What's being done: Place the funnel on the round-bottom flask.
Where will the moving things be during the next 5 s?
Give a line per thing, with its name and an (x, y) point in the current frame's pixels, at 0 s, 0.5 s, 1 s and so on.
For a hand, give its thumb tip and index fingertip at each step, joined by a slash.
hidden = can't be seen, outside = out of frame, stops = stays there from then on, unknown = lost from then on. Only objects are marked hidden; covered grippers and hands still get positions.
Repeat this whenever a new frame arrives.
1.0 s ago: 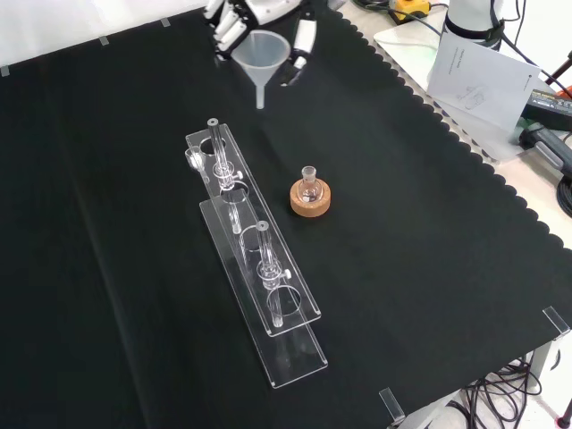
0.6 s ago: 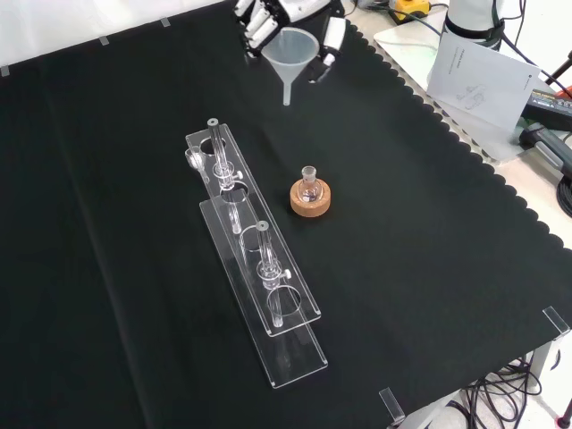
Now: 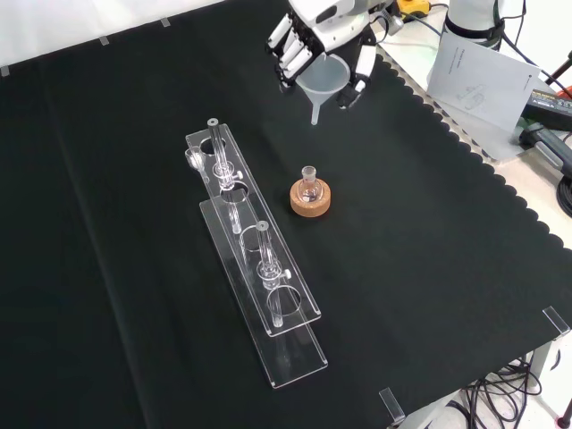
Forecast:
translucent plastic funnel: (322, 83) (320, 97) (317, 117) (317, 122) (317, 128) (316, 130) (315, 133) (314, 139) (313, 139) (312, 140) (310, 144)
white five-fingered robot hand: (343, 106)/(286, 90) (342, 120)/(285, 105) (339, 138)/(284, 126) (338, 143)/(284, 132) (337, 147)/(284, 138) (336, 149)/(283, 139) (334, 152)/(282, 143) (335, 158)/(282, 149) (332, 157)/(280, 149) (332, 158)/(279, 151) (331, 161)/(278, 156)

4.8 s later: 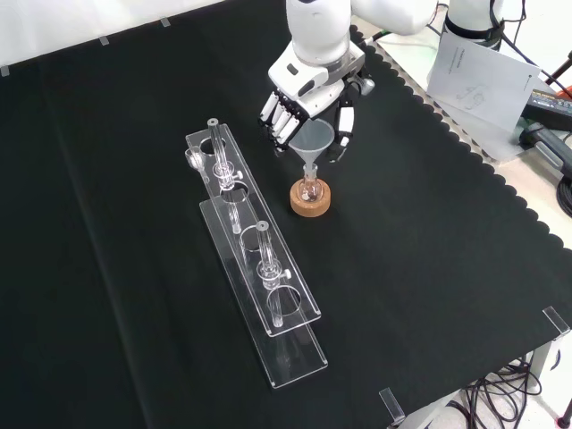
translucent plastic funnel: (311, 143) (309, 147) (311, 148) (313, 150) stops
white five-fingered robot hand: (332, 160)/(279, 154) (329, 163)/(278, 158) (331, 166)/(281, 162) (333, 168)/(284, 166) (334, 170)/(286, 168) (335, 172)/(287, 170) (335, 173)/(287, 171) (335, 174)/(287, 173) (333, 175)/(286, 174) (332, 175)/(282, 174) (341, 173)/(277, 170)

